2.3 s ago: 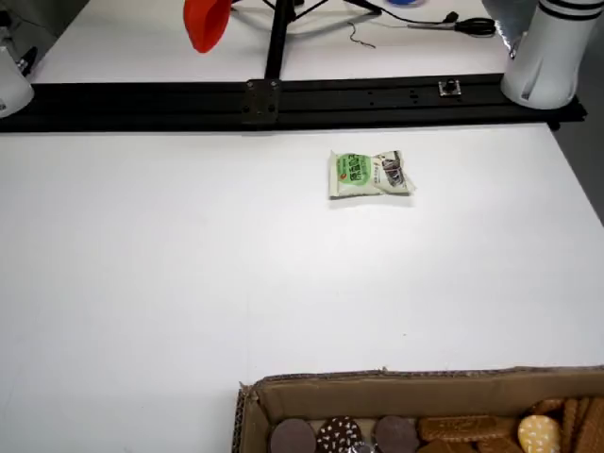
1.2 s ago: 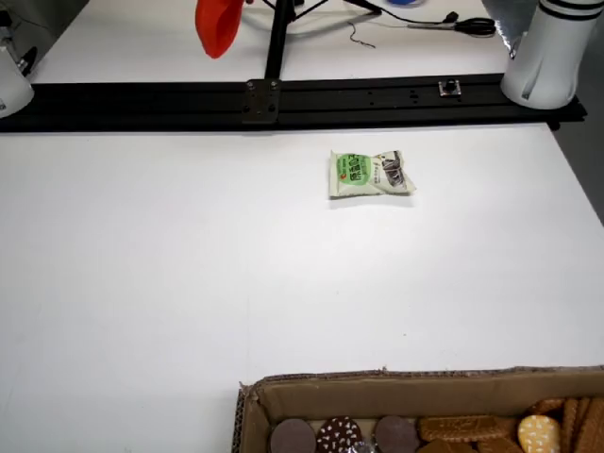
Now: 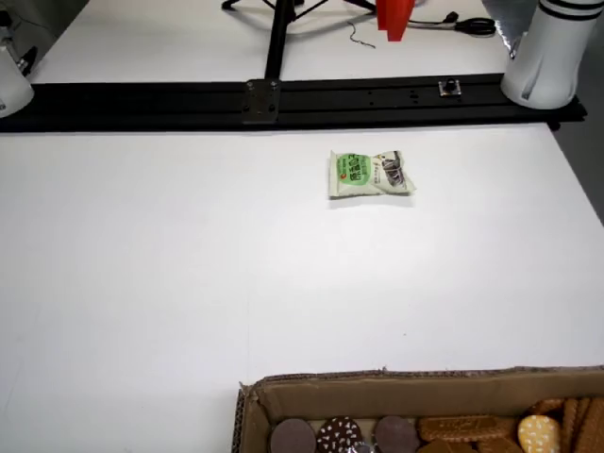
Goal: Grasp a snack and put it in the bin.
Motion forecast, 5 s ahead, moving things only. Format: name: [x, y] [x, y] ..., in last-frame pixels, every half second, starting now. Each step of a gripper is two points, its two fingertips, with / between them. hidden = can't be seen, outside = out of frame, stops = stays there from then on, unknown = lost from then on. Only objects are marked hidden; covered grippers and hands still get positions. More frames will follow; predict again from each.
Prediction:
green and white snack packet: [371, 175] [371, 175] [371, 175] [371, 175] [371, 175] [371, 175] [371, 175] [371, 175] [371, 177] [370, 177] [372, 161]
red two-finger gripper: [394, 41]/[383, 29] [390, 59]/[377, 33] [376, 86]/[368, 59] [370, 105]/[365, 77] [373, 119]/[368, 90] [371, 136]/[366, 106] [365, 159]/[361, 129] [364, 178]/[359, 147] [363, 189]/[358, 159] [360, 188]/[357, 167] [361, 168]/[358, 152]

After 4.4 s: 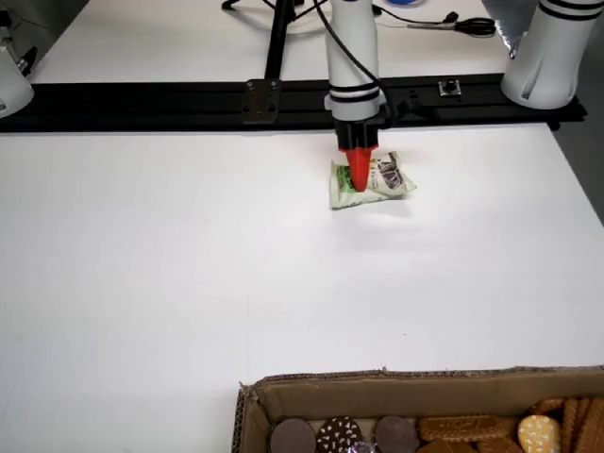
green and white snack packet: [370, 180] [371, 164] [373, 148] [384, 147] [410, 168] [427, 233] [436, 327] [445, 421] [442, 437] [436, 433] [436, 433]
red two-finger gripper: [360, 192]/[357, 170] [361, 172]/[358, 155] [362, 152]/[360, 139] [371, 148]/[368, 138] [392, 168]/[388, 157] [427, 221]/[416, 202] [472, 296]/[448, 265] [517, 371]/[481, 328] [481, 381]/[454, 334] [425, 374]/[412, 326] [328, 267]/[330, 225]

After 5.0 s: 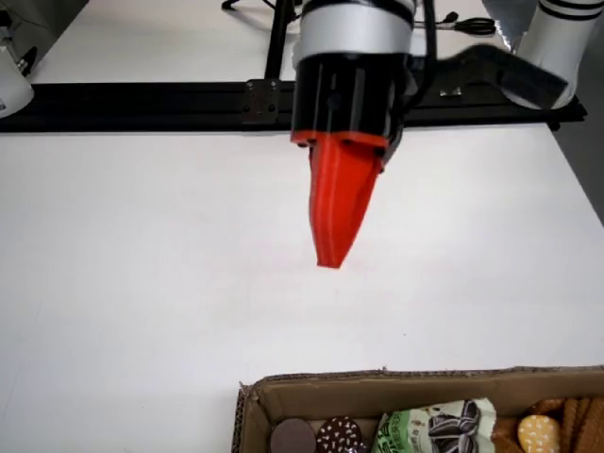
red two-finger gripper: [328, 267]/[330, 225] [293, 174]/[298, 137] [258, 80]/[266, 48] outside outside outside outside [251, 4]/[253, 0] [248, 5]/[251, 0] stops

